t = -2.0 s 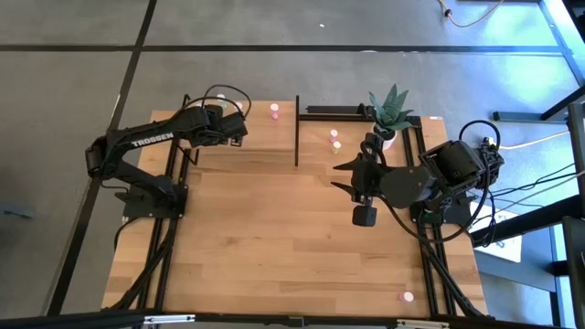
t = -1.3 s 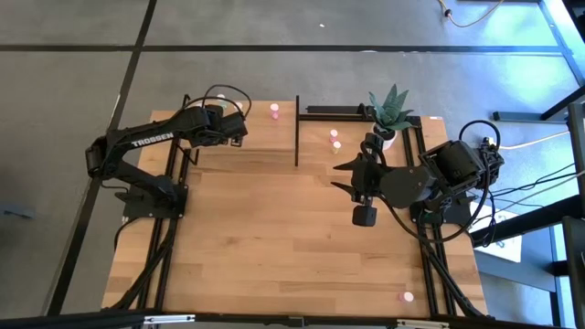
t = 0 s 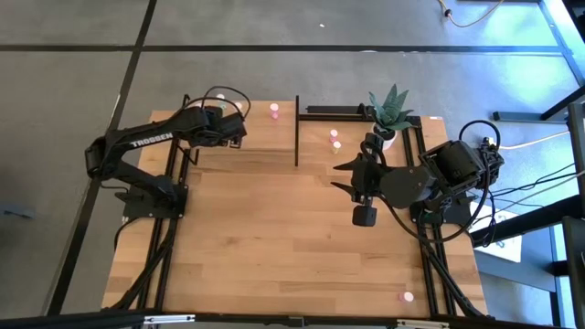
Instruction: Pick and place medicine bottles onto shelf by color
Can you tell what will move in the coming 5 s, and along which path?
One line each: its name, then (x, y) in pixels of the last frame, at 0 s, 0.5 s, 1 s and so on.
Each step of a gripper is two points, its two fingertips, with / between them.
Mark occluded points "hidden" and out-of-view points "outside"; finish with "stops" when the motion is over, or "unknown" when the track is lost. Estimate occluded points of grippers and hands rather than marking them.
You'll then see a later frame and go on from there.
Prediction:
robot's left gripper: (211, 135)/(219, 136) (210, 133)/(218, 134) (211, 131)/(219, 132) (212, 132)/(220, 133) (213, 132)/(221, 133) (213, 132)/(221, 133) (213, 133)/(222, 134) (214, 133)/(223, 134) (211, 134)/(225, 135) (211, 133)/(223, 139) (238, 159)/(243, 173)

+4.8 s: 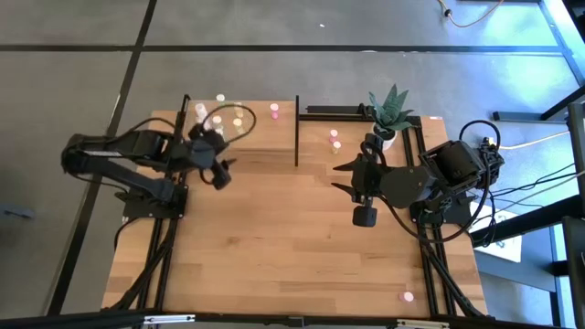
robot's left gripper: (227, 145)/(235, 157) (250, 188)/(252, 204) (248, 205)/(252, 221) (242, 207)/(246, 223) (240, 205)/(245, 222) (244, 193)/(251, 208) (245, 188)/(253, 202) (245, 188)/(253, 202) (246, 187)/(253, 201) stops
robot's right gripper: (331, 184)/(333, 170) (331, 185)/(333, 171) (329, 192)/(332, 179) (323, 165)/(331, 158) (338, 156)/(345, 151) (338, 145)/(345, 140) (333, 143)/(340, 137) (332, 145)/(341, 139) (333, 147)/(341, 140) stops

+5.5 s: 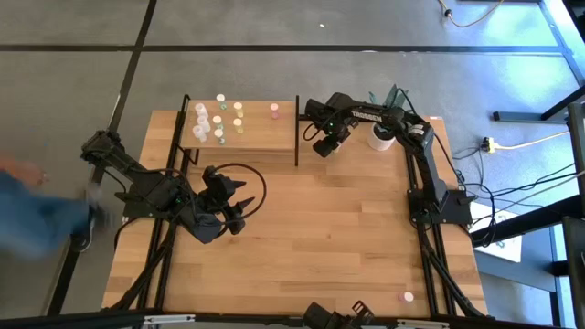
yellow medicine bottle with white cap: (336, 147) (343, 159) hidden hidden hidden hidden hidden hidden hidden hidden hidden
robot's right gripper: (335, 148)/(339, 144) (342, 161)/(346, 156) (337, 188)/(338, 182) (310, 201)/(311, 194) (296, 207)/(297, 200) (297, 213)/(297, 206) (297, 211)/(297, 205) (297, 211)/(297, 204) (295, 211)/(295, 204) (295, 212)/(295, 202) (290, 207)/(290, 197)

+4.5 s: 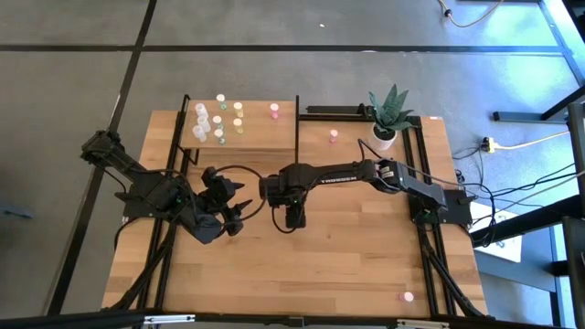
robot's left gripper: (245, 186)/(252, 200) (245, 186)/(252, 200) (244, 194)/(251, 208) (265, 205)/(268, 219) (286, 209)/(287, 222) (292, 201)/(293, 214) (295, 201)/(297, 213) (295, 199)/(297, 212) stops
robot's right gripper: (295, 212)/(295, 202) (290, 207)/(290, 197) (299, 197)/(299, 186) (313, 184)/(313, 170) (318, 181)/(318, 168) stops

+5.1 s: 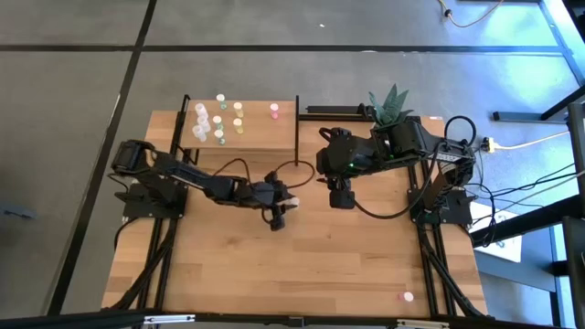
yellow medicine bottle with white cap: (294, 203) (267, 175) (257, 163) (246, 151) (240, 142) (240, 137) (240, 134) (240, 134) (240, 134) (240, 134) hidden
robot's left gripper: (296, 200)/(297, 207) (269, 172)/(272, 177) (246, 147)/(251, 151) (234, 139)/(240, 142) (236, 138)/(242, 141) (233, 134)/(240, 136) stops
robot's right gripper: (318, 180)/(318, 167) (317, 180)/(317, 167) (312, 179)/(313, 166) (309, 179)/(310, 165) (309, 175)/(309, 162) (309, 175)/(309, 161) (305, 164)/(307, 151) stops

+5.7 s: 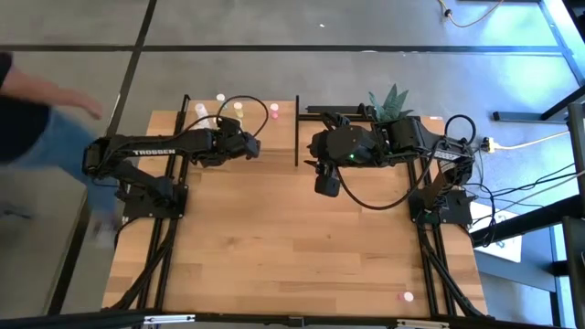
robot's left gripper: (236, 134)/(244, 136) (233, 134)/(246, 136) (233, 135)/(246, 138) (235, 149)/(246, 158) (236, 185)/(239, 199) (237, 201)/(239, 216) (239, 206)/(241, 222) (240, 202)/(243, 218) (241, 199)/(244, 215) (241, 197)/(245, 212) (241, 193)/(246, 207)
robot's right gripper: (305, 161)/(308, 148) (305, 161)/(308, 148) (305, 161)/(308, 148) (305, 161)/(308, 148) (305, 161)/(308, 148) (303, 161)/(306, 147) (321, 177)/(323, 165) (338, 202)/(341, 190) (370, 227)/(376, 217) (347, 176)/(353, 167) (331, 148)/(331, 138)

